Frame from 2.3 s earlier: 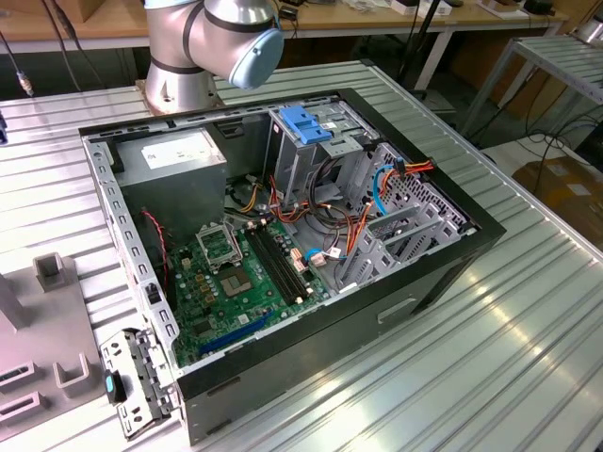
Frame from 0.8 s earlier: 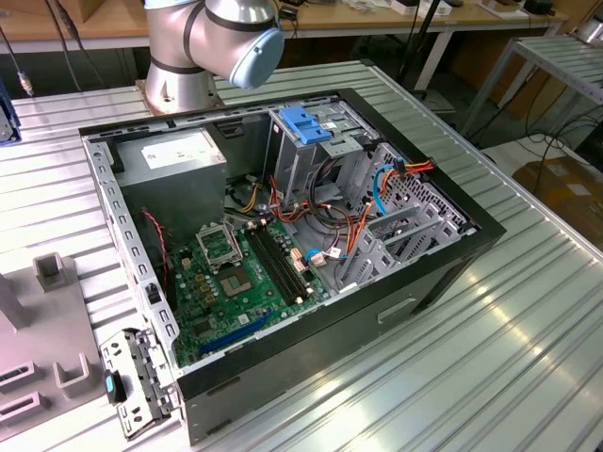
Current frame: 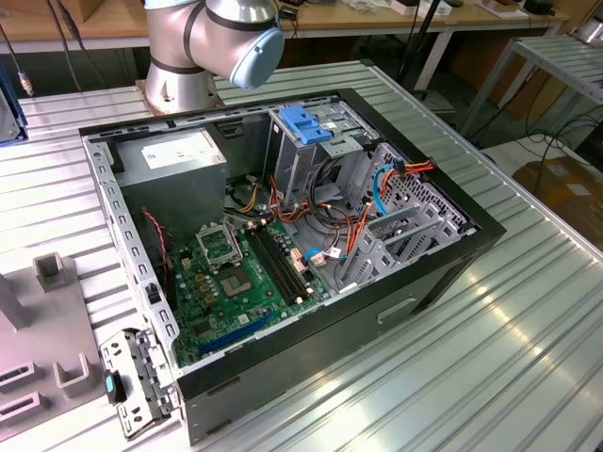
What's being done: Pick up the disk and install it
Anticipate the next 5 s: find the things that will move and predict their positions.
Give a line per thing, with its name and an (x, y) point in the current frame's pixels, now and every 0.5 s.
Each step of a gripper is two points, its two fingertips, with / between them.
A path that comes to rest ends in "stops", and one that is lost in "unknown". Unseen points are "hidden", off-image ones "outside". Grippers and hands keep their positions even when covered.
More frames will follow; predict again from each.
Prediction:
hard disk in blue caddy: (11, 105) (15, 97) (18, 89) (20, 81) (22, 77) (24, 74) (26, 72) (27, 71) (29, 70) stops

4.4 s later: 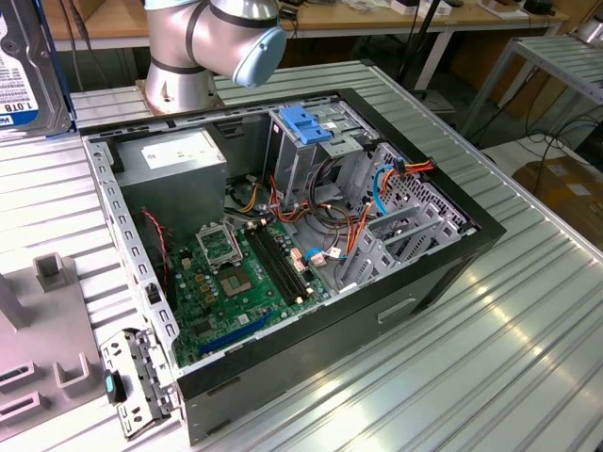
hard disk in blue caddy: (30, 69) (32, 68) (34, 67) (35, 66) (37, 65) (39, 65) (41, 64) (43, 64) (46, 63) (49, 63) (51, 62)

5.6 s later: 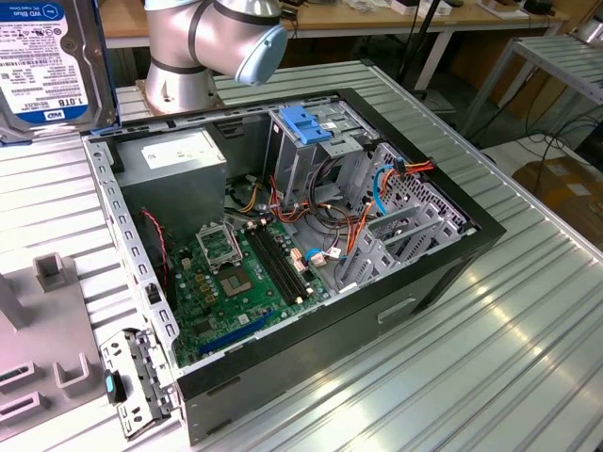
hard disk in blue caddy: (53, 62) (55, 62) (58, 61) (62, 61) (65, 61) (69, 61) (74, 61) (79, 61) (84, 60) (91, 60) (96, 60)
gripper: outside outside outside outside outside/(2, 23) (6, 7)/(10, 23) (14, 7)/(17, 22) (20, 7)/(24, 22) (27, 7)/(31, 22) (34, 7)/(38, 22) (41, 7)/(46, 22)

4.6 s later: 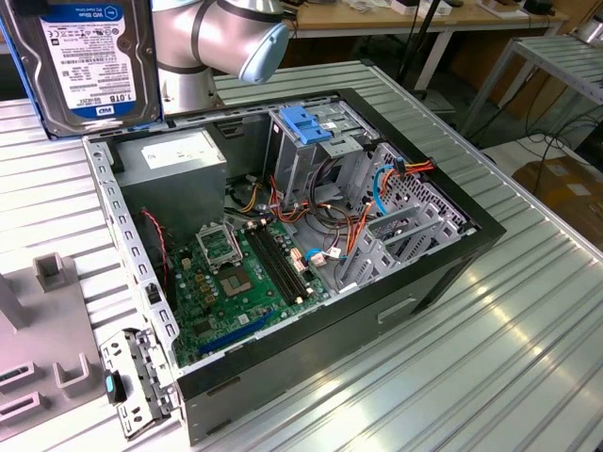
hard disk in blue caddy: (92, 60) (97, 60) (102, 60) (106, 59) (114, 59) (121, 59) (128, 59) (135, 59) (141, 59) (147, 59) (154, 59)
gripper: (35, 7)/(40, 22) (42, 7)/(47, 22) (46, 7)/(52, 21) (52, 7)/(57, 21) (60, 7)/(66, 21) (67, 8)/(73, 22) (78, 8)/(84, 23) (85, 8)/(92, 23) (91, 9)/(98, 23) (98, 9)/(106, 23) (108, 9)/(115, 24)

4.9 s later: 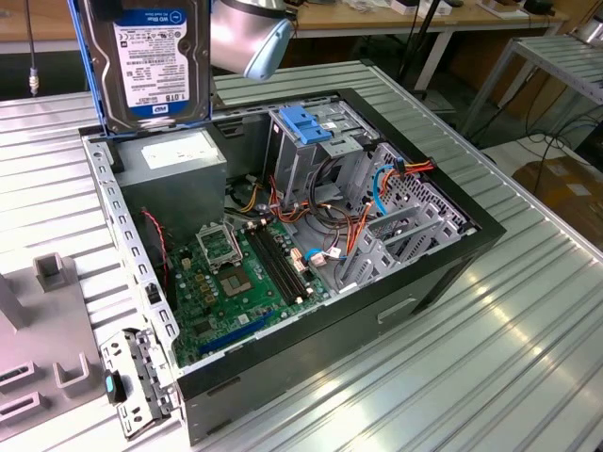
hard disk in blue caddy: (153, 59) (158, 59) (163, 59) (168, 59) (174, 59) (179, 59) (185, 59) (189, 60) (192, 62) (194, 63) (196, 65)
gripper: (106, 9)/(114, 24) (113, 10)/(121, 24) (120, 10)/(128, 24) (127, 10)/(135, 24) (132, 11)/(141, 25) (138, 11)/(147, 25) (144, 11)/(153, 25) (151, 12)/(159, 26) (154, 15)/(163, 29) (157, 18)/(167, 32) (159, 19)/(168, 33)

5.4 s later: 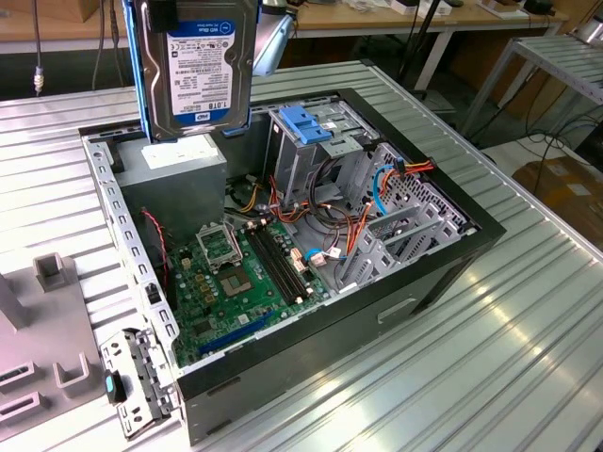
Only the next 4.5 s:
hard disk in blue caddy: (197, 67) (198, 68) (198, 69) (199, 70) (200, 71) (202, 72) (204, 74) stops
gripper: (159, 19)/(168, 34) (159, 20)/(169, 34) (160, 21)/(170, 36) (161, 22)/(170, 37) (161, 23)/(171, 38) (163, 25)/(173, 39) (166, 26)/(176, 41) (168, 27)/(178, 42) stops

